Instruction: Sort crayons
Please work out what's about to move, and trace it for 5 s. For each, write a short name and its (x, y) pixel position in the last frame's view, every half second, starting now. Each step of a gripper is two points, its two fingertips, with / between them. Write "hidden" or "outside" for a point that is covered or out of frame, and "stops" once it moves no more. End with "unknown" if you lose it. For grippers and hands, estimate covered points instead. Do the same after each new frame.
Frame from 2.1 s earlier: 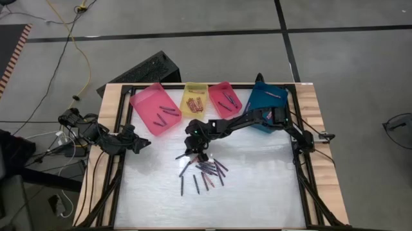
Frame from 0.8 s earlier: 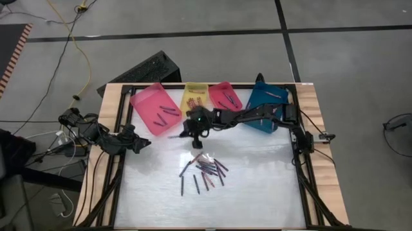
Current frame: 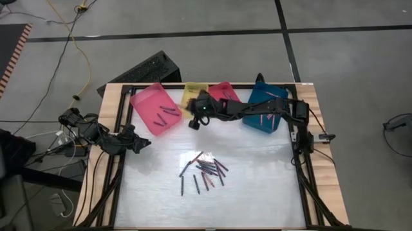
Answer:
dark blue crayon: (184, 108) (207, 101) (221, 104) (222, 105) (218, 110) stops
robot's right gripper: (187, 107)/(187, 107) (213, 92)/(213, 91) (222, 95)/(222, 95) (221, 99)/(223, 98) (212, 110)/(215, 108) (203, 134)/(203, 131) (197, 157)/(195, 153) (197, 158)/(195, 154) (199, 159)/(198, 155) (199, 154)/(198, 150) (197, 152)/(197, 151)

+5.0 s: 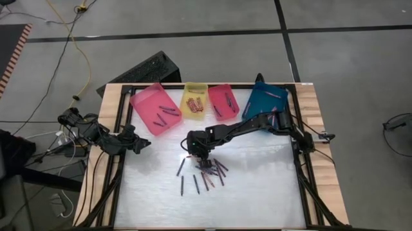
red crayon: (194, 156) (191, 149) (182, 133) (186, 120) (189, 108) (191, 101) (191, 102) (189, 105) stops
robot's right gripper: (197, 152)/(197, 151) (191, 147)/(191, 146) (183, 131)/(183, 131) (187, 111)/(187, 110) (192, 99)/(192, 99) (193, 102)/(193, 102) (194, 103)/(195, 101) (195, 104)/(196, 103) (200, 117)/(201, 116) (219, 149)/(220, 147) (226, 160)/(226, 158)

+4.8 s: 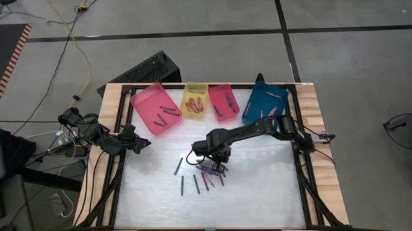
purple crayon: (221, 165) (221, 165) (221, 165) (221, 165) (222, 165) (222, 164) hidden (182, 148) (176, 131) (168, 107) (171, 101)
robot's right gripper: (226, 158)/(226, 156) (225, 164)/(226, 162) (225, 165)/(225, 163) (223, 167)/(224, 165) (223, 165)/(223, 165) (223, 163)/(223, 163) (210, 157)/(210, 157) (192, 152)/(192, 152) (171, 133)/(171, 133) (171, 104)/(171, 104) (172, 102)/(173, 102)

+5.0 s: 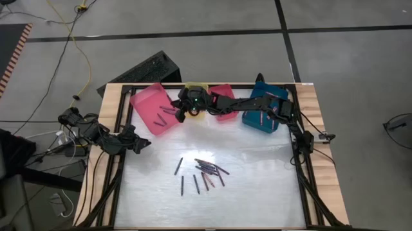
purple crayon: (171, 101) (169, 105) (169, 108) (170, 110) (172, 110) (173, 111) (169, 115) (163, 119) stops
robot's right gripper: (172, 102)/(173, 102) (171, 106)/(171, 106) (171, 109)/(171, 109) (172, 110)/(172, 110) (173, 110)/(173, 110) (175, 110)/(176, 109) (175, 110)/(176, 108) (188, 118)/(189, 116) (228, 151)/(229, 148) (231, 162)/(232, 158) (223, 168)/(223, 165)

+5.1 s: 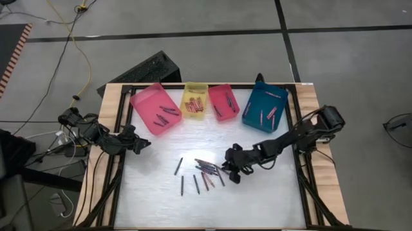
purple crayon: (221, 169) (221, 171) (221, 172) (221, 172) (221, 172) (223, 170) (230, 165) (239, 160) (246, 156) (252, 152) (257, 147)
purple crayon: (220, 177) (220, 177) (220, 178) (220, 178) (220, 178) hidden hidden hidden (217, 168) (192, 152) (169, 134)
robot's right gripper: (221, 168)/(222, 165) (221, 170)/(222, 167) (220, 167)/(221, 165) (220, 167)/(221, 164) (220, 167)/(221, 164) (218, 172)/(220, 170) (217, 174)/(219, 172) (220, 176)/(220, 176) (220, 162)/(220, 161) (198, 149)/(198, 148) (173, 126)/(173, 126)

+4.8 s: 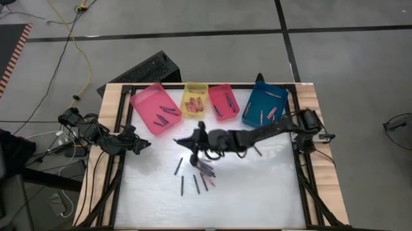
purple crayon: (256, 149) (260, 145) (265, 142) (266, 141) (268, 139) (270, 138) (270, 138) hidden hidden hidden hidden
purple crayon: (178, 142) (160, 122) (160, 106) (162, 110) (164, 114) (165, 119) stops
robot's right gripper: (179, 140)/(179, 139) (158, 123)/(158, 123) (160, 105)/(160, 104) (163, 105)/(163, 105) (164, 104)/(166, 102) (180, 111)/(181, 109) (234, 138)/(236, 135) (269, 153)/(271, 151) (281, 147)/(284, 145) (280, 138)/(282, 137) (272, 140)/(275, 138)

